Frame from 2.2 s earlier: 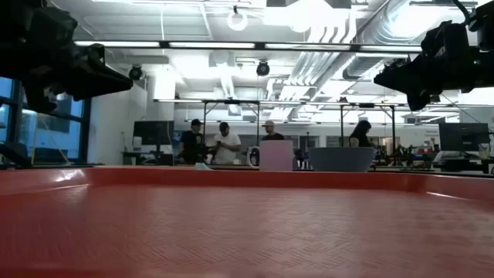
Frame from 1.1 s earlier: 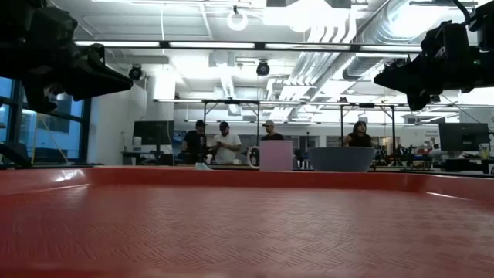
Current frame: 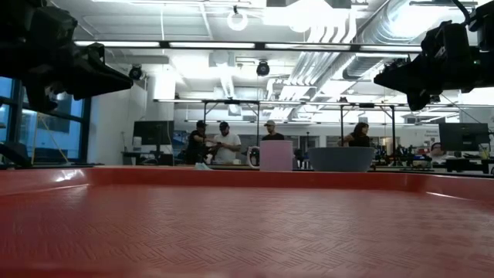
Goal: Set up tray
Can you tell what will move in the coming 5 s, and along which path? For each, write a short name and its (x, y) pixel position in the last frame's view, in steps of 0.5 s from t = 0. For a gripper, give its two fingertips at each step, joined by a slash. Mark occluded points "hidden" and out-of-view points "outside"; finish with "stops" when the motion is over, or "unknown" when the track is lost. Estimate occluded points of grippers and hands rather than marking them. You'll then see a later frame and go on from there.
robot's left gripper: (133, 83)/(130, 86) (137, 64)/(135, 64) (137, 50)/(135, 46) (133, 21)/(131, 16) outside outside outside (136, 1)/(135, 3) (190, 32)/(190, 34) (205, 90)/(205, 89) (232, 128)/(232, 128)
robot's right gripper: (370, 93)/(370, 93) (370, 93)/(370, 93) (370, 93)/(370, 93) (371, 80)/(371, 80) (382, 31)/(382, 31) outside (301, 15)/(301, 15) (329, 35)/(331, 38) (382, 55)/(388, 62) (385, 71)/(387, 81) (384, 74)/(387, 84)

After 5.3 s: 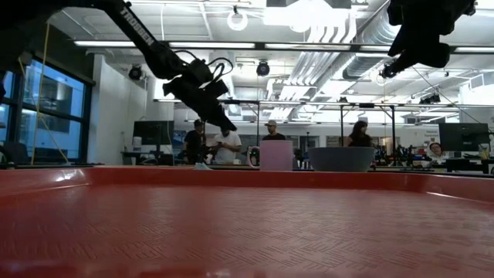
pink mug: (274, 157) (274, 157) (274, 157) (274, 157) (274, 157) (275, 156) (274, 141) (273, 123) (271, 97) (269, 46) (289, 30)
robot's left gripper: (236, 129)/(235, 128) (245, 138)/(244, 139) (254, 142)/(254, 142) (253, 148)/(252, 147) (255, 156)/(255, 155) (257, 154)/(257, 154) (257, 154)/(257, 154) (258, 138)/(258, 138) (253, 94)/(253, 93) (244, 49)/(243, 47) (254, 32)/(256, 31)
robot's right gripper: (382, 72)/(386, 84) (377, 68)/(380, 80) (377, 67)/(380, 80) (376, 66)/(379, 79) (372, 62)/(375, 75) stops

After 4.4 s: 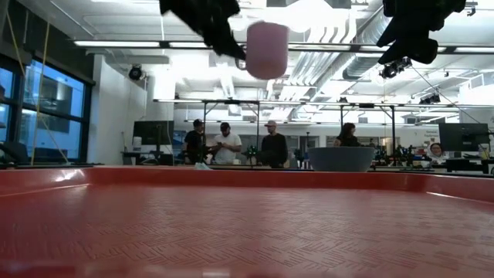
pink mug: (266, 51) (281, 28) (322, 41) (355, 69) (369, 113) (374, 131) (391, 142) (405, 147) (411, 150) stops
robot's left gripper: (245, 54)/(244, 52) (250, 31)/(252, 30) (278, 46)/(281, 45) (305, 70)/(309, 68) (318, 103)/(324, 102) (318, 118)/(324, 118) (333, 141)/(339, 141) (337, 140)/(350, 141) (340, 103)/(361, 106) (310, 71)/(320, 78) (200, 93)/(199, 104)
robot's right gripper: (372, 63)/(374, 75) (372, 63)/(374, 75) (374, 58)/(375, 71) (381, 32)/(380, 47) outside/(387, 17) outside/(388, 15) outside/(388, 15) outside/(389, 17) (397, 1)/(390, 19) stops

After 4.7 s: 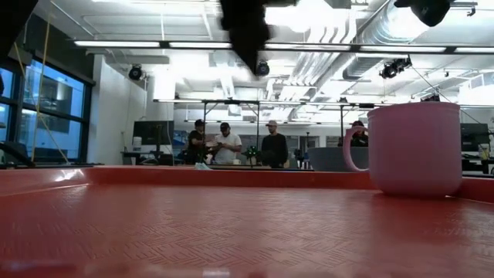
pink plate: (143, 168) (143, 168) (143, 168) (143, 168) (143, 168) (143, 168) (143, 168) (143, 168) (144, 168) (147, 168) (154, 168)
robot's left gripper: (241, 67)/(243, 79) (176, 114)/(178, 123) (175, 140)/(180, 139) (161, 136)/(165, 128) (134, 120)/(147, 115) (94, 129)/(110, 129) (83, 141)/(101, 144) (92, 167)/(115, 165) (93, 169)/(115, 167) (94, 168)/(117, 165) (105, 174)/(127, 171)

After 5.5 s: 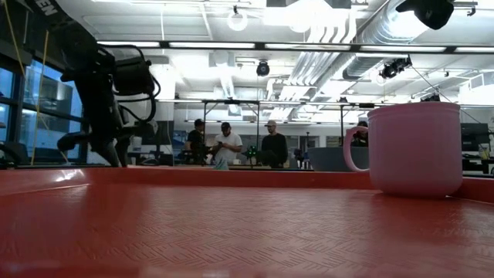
pink plate: (167, 168) (174, 166) (178, 140) (183, 114) (200, 59) (208, 44) (211, 42) (213, 42) (213, 39) (215, 35) (217, 34)
robot's left gripper: (123, 171)/(126, 170) (130, 164)/(130, 164) (138, 129)/(139, 129) (138, 97)/(139, 96) (157, 55)/(157, 55) (163, 43)/(163, 43) (164, 41)/(164, 41) (164, 42)/(164, 42) (165, 41)/(165, 40) (167, 37)/(167, 36) (168, 36)/(168, 36)
robot's right gripper: (397, 7)/(392, 24) (397, 7)/(392, 24) (397, 8)/(392, 24) (392, 9)/(387, 25) outside/(336, 11) (279, 18)/(280, 39) (259, 19)/(257, 38) (274, 13)/(271, 31) (275, 26)/(275, 45) (261, 32)/(260, 51) (257, 38)/(257, 42)

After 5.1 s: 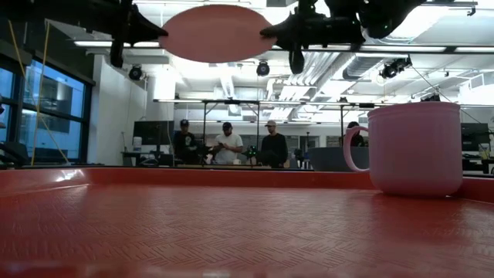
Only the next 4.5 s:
pink plate: (218, 34) hidden hidden hidden (208, 0) (224, 85) (239, 170) (279, 159) (316, 160) (320, 171)
robot's left gripper: (168, 35)/(168, 34) (169, 20)/(171, 8) (161, 8)/outside (165, 23)/(168, 10) (166, 23)/(169, 9) (166, 23)/(169, 8) (166, 25)/(169, 11) stops
robot's right gripper: (257, 42)/(257, 42) (256, 47)/(256, 47) (275, 16)/(275, 16) outside (236, 22)/(236, 22) (191, 8)/(191, 8) (197, 105)/(197, 105) (239, 141)/(239, 141) (263, 169)/(263, 169) (248, 164)/(250, 168)

